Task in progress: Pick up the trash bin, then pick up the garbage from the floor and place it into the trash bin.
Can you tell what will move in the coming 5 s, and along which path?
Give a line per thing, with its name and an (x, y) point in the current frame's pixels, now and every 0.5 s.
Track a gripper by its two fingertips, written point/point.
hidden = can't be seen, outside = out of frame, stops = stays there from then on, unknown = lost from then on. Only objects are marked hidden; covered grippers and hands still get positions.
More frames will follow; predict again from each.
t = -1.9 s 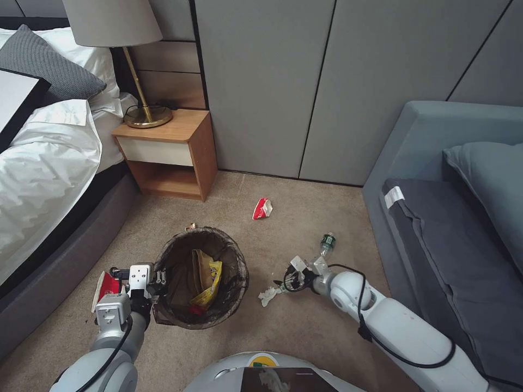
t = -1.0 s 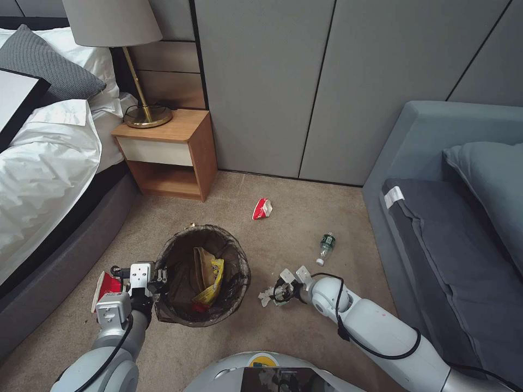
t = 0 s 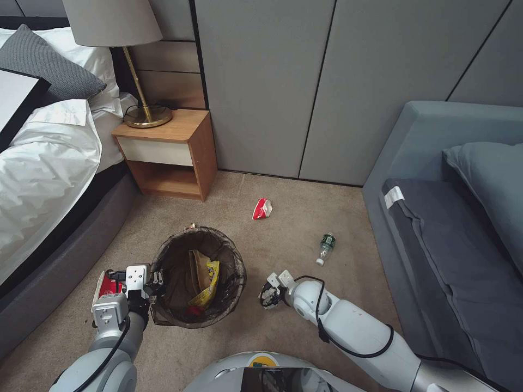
crumpled white tissue: (269, 296) (269, 296) (269, 296) (269, 296) (271, 296) (273, 292) (276, 276) (286, 237) (266, 213) (237, 221) (213, 245)
robot's left gripper: (161, 260)/(163, 260) (161, 258)/(163, 258) (161, 259)/(163, 259) (161, 260)/(163, 260) (160, 261)/(162, 260) (160, 261)/(162, 261) (162, 259)/(164, 258) (161, 253)/(163, 253) (164, 255)/(166, 255) (167, 255)/(168, 255) (170, 254)/(171, 254)
robot's right gripper: (279, 284)/(261, 302) (278, 286)/(260, 305) (277, 287)/(260, 306) (276, 291)/(262, 304) (269, 295)/(265, 298) (266, 293)/(266, 293) (274, 277)/(274, 277) (284, 235)/(284, 235) (270, 205)/(270, 205) (235, 225)/(235, 225) (215, 251)/(215, 251)

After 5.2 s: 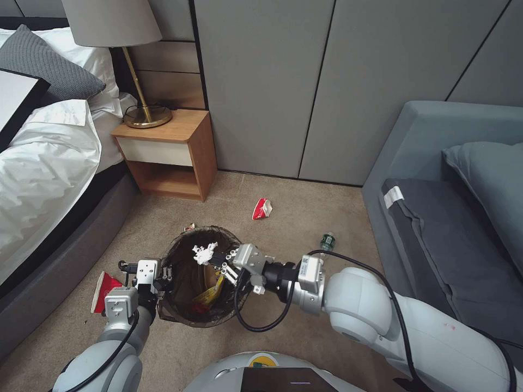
crumpled white tissue: (205, 254) (206, 258) (211, 302) stops
robot's right gripper: (207, 259)/(207, 259) (214, 249)/(205, 266) (223, 237)/(202, 273) (236, 207)/(210, 242) (311, 176)/(279, 189) (361, 206)/(329, 204) (340, 225)/(314, 217) (335, 234)/(311, 224) (333, 237)/(308, 231) (332, 240)/(308, 234) (334, 236)/(310, 230)

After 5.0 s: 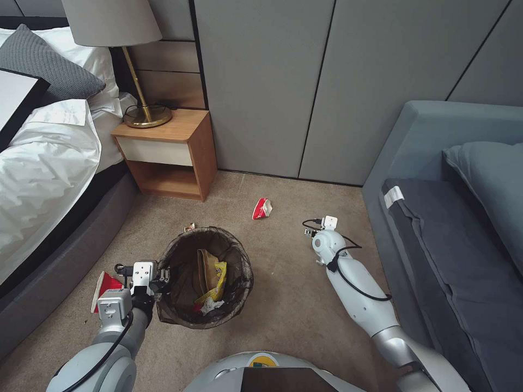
plastic bottle with green label: (326, 247) (326, 247) (326, 247) hidden hidden hidden hidden (333, 203) (295, 180) (233, 212) (207, 250)
robot's right gripper: (334, 236)/(310, 230) (336, 237)/(312, 231) (338, 241)/(314, 235) (337, 244)/(314, 239) (336, 245)/(316, 241) (327, 247)/(320, 245) (330, 242)/(326, 241) (342, 199)/(337, 198) (298, 177)/(293, 178) (243, 213)/(238, 218) (218, 253)/(213, 259)

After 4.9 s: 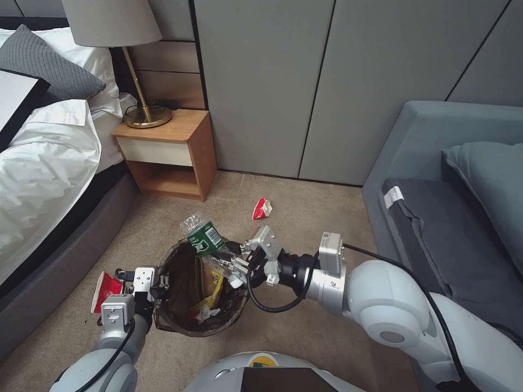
plastic bottle with green label: (212, 247) (187, 261) (212, 276) (215, 287) (213, 287) (212, 288) (210, 290) stops
crushed red paper cup: (262, 209) (262, 209) (262, 209) (262, 209) (262, 209) (262, 209) (262, 209) (262, 212) (262, 215) (262, 221) (262, 227)
robot's right gripper: (221, 249)/(216, 255) (201, 265)/(196, 273) (212, 258)/(193, 285) (224, 244)/(196, 280) (262, 182)/(229, 204) (361, 185)/(322, 192) (388, 201)/(345, 203) (393, 205)/(349, 205) (389, 206)/(346, 206) stops

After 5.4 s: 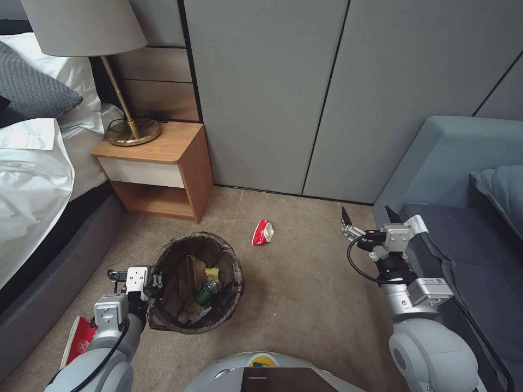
trash bin with dark liner: (197, 283) (196, 283) (195, 284) (192, 285) (186, 290) stops
crumpled white tissue: (200, 314) (200, 314) (199, 315) (195, 316) (190, 322) stops
plastic bottle with green label: (208, 291) (206, 291) (205, 292) (202, 293) (197, 299) stops
crushed red paper cup: (262, 233) (263, 243) (263, 250) stops
robot's left gripper: (160, 263)/(162, 263) (159, 263)/(161, 263) (159, 263)/(161, 263) (156, 264)/(158, 264) (150, 269)/(152, 269) stops
robot's right gripper: (387, 209)/(345, 209) (386, 209)/(344, 210) (385, 209)/(344, 209) (343, 207)/(309, 210) (297, 218)/(271, 220) (283, 233)/(259, 234) (282, 243)/(259, 243) (279, 243)/(256, 244) (278, 246)/(256, 246) (276, 249)/(255, 250) (268, 251)/(259, 251)

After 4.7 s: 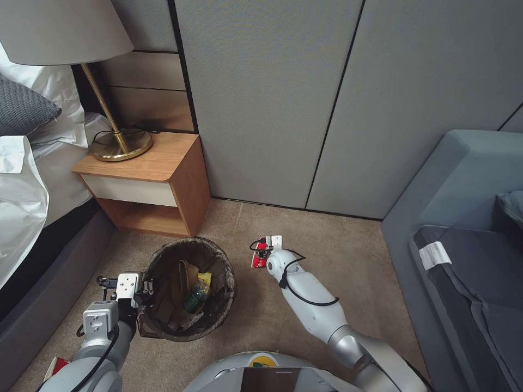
crushed red paper cup: (263, 253) (263, 254) (265, 255) (272, 233) (274, 198) (241, 196) (217, 222) (204, 247) (199, 262) (198, 273) (182, 300)
robot's right gripper: (272, 249)/(256, 250) (265, 252)/(261, 252) (264, 252)/(264, 252) (272, 232)/(271, 232) (281, 194)/(281, 194) (250, 187)/(250, 187) (223, 220)/(223, 220) (209, 243)/(209, 243) (207, 259)/(207, 259) (212, 251)/(201, 265) (220, 240)/(195, 273)

